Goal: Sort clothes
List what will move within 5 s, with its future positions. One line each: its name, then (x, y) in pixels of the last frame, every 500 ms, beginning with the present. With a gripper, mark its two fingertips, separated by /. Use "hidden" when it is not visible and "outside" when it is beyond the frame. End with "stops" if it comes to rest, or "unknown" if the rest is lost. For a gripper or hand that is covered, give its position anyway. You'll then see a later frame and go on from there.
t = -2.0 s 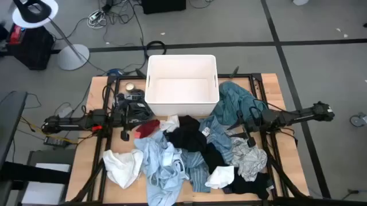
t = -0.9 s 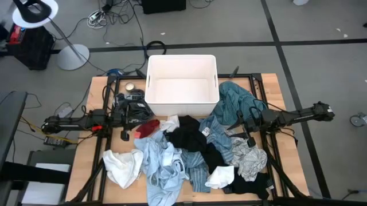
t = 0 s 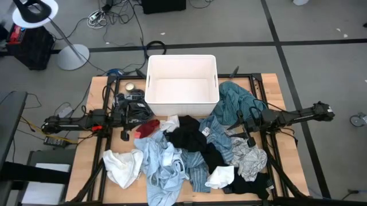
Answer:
robot's right gripper: (229, 136)/(227, 130) (229, 136)/(227, 130) (229, 136)/(227, 130) (229, 136)/(227, 130) (229, 136)/(227, 130) (229, 136)/(227, 130) (229, 136)/(227, 130) (226, 121)/(226, 115) (226, 116)/(227, 111) (227, 120)/(227, 115) (233, 124)/(233, 119)

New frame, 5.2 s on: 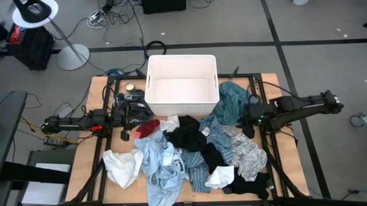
gray striped underwear: (247, 156) (247, 156) (247, 156) (247, 156) (247, 156) (247, 155) (247, 154) (246, 151) (242, 140) (233, 124) (221, 107)
robot's right gripper: (236, 127)/(237, 123) (243, 136)/(244, 132) (249, 143)/(251, 140) (247, 145)/(250, 137) (245, 150)/(248, 138) (242, 151)/(245, 141) (243, 146)/(243, 145) (248, 138)/(248, 138) (246, 129)/(247, 128) (242, 115)/(242, 114) (233, 96)/(233, 95)

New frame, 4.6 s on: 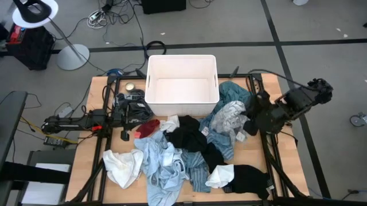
gray striped underwear: (231, 120) (218, 104) (198, 83) (180, 72) (177, 81) (186, 92) stops
robot's right gripper: (240, 111)/(241, 111) (231, 92)/(231, 92) (208, 66)/(208, 65) (187, 51)/(187, 50) (180, 68)/(181, 66) (183, 76)/(185, 72) (200, 87)/(202, 81) (211, 114)/(214, 108) (221, 149)/(225, 144) (225, 166)/(230, 162) (226, 172)/(230, 169)

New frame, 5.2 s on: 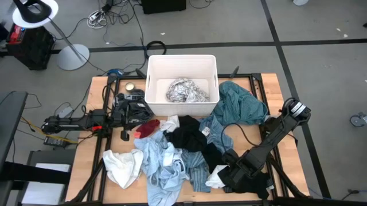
white sock: (220, 176) (218, 177) (217, 173) (213, 157) (206, 132) (197, 101) (188, 70) (190, 81) (196, 101) stops
robot's left gripper: (143, 118)/(143, 122) (143, 118)/(143, 122) (143, 118)/(143, 122) (143, 118)/(143, 122) (143, 118)/(143, 122) (143, 118)/(143, 122) (143, 118)/(143, 122) (143, 117)/(143, 121) (142, 116)/(143, 120) (153, 124)/(152, 128) (160, 124)/(161, 128)
robot's right gripper: (228, 172)/(233, 169) (228, 174)/(228, 173) (228, 167)/(228, 167) (220, 150)/(220, 150) (205, 126)/(205, 126) (189, 90)/(189, 90) (190, 60)/(190, 60) (187, 67)/(189, 66) (191, 81)/(194, 77) (206, 104)/(209, 100) (216, 129)/(218, 125)

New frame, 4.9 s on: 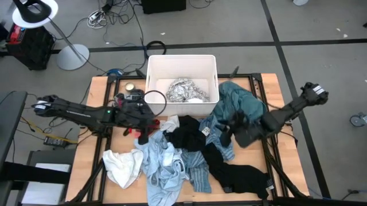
white sock: (170, 124) (170, 124) (170, 124) (171, 124) (170, 122) (168, 117) (166, 111) (165, 103) (165, 93) (165, 84) (165, 89)
robot's left gripper: (159, 124)/(159, 128) (167, 123)/(167, 127) (169, 120)/(170, 124) (169, 120)/(170, 124) (169, 125)/(169, 126) (166, 122)/(166, 123) (165, 103)/(165, 103) (159, 67)/(159, 67) (156, 53)/(157, 53) (161, 69)/(163, 72) (157, 84)/(159, 89)
robot's right gripper: (215, 126)/(218, 122) (217, 135)/(219, 132) (215, 138)/(217, 134) (214, 139)/(216, 135) (214, 138)/(216, 135) (216, 138)/(218, 134) (214, 134)/(216, 131) stops

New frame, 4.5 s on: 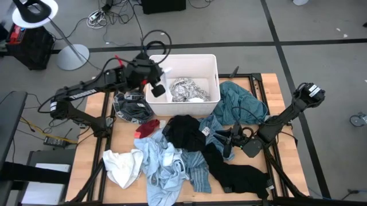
white sock: (165, 84) (165, 89) (164, 94) (164, 98) (164, 98) (164, 98) (164, 98) (164, 98) (164, 98) (164, 98) hidden
white underwear: (123, 167) (123, 167) (123, 167) (123, 167) (123, 167) (123, 167) (123, 164) (129, 151) (139, 131) (151, 110) (163, 96)
robot's left gripper: (161, 69)/(163, 72) (157, 84)/(159, 89) (143, 108)/(146, 114) (132, 133)/(135, 138) (134, 145)/(137, 150) (133, 147)/(135, 152) (131, 149)/(132, 150) (133, 133)/(133, 133) (136, 113)/(136, 113) (144, 89)/(144, 89) (162, 67)/(162, 67)

